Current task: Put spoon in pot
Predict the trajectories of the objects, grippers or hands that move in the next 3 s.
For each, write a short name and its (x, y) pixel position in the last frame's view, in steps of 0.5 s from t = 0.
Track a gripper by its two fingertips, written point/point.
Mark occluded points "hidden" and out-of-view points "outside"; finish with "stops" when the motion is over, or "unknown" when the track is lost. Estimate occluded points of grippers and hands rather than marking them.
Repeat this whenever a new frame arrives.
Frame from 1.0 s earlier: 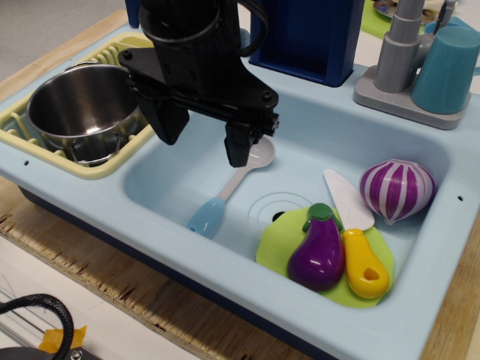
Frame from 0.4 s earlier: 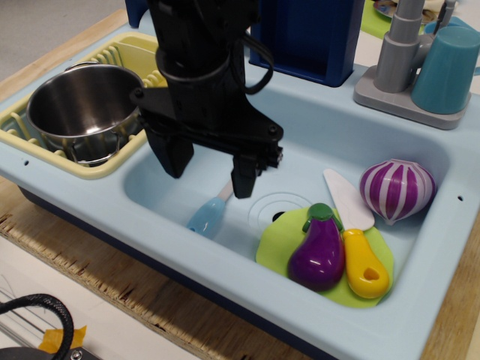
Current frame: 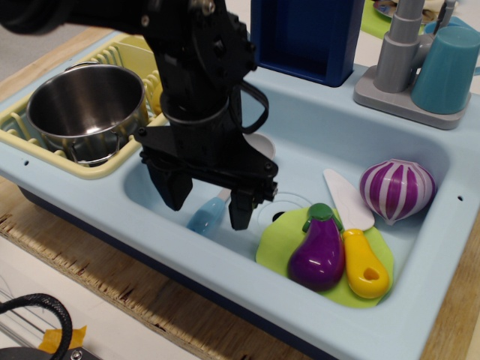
spoon with blue handle: (231, 187) (231, 188) (233, 188) (219, 132) (205, 76) (99, 89) (53, 106)
black robot gripper: (175, 209)/(239, 229) (178, 210)/(232, 230) (201, 213)/(229, 223) (186, 157)/(215, 169) (171, 101)/(202, 115) (67, 114)/(104, 123) (17, 128)/(56, 137)

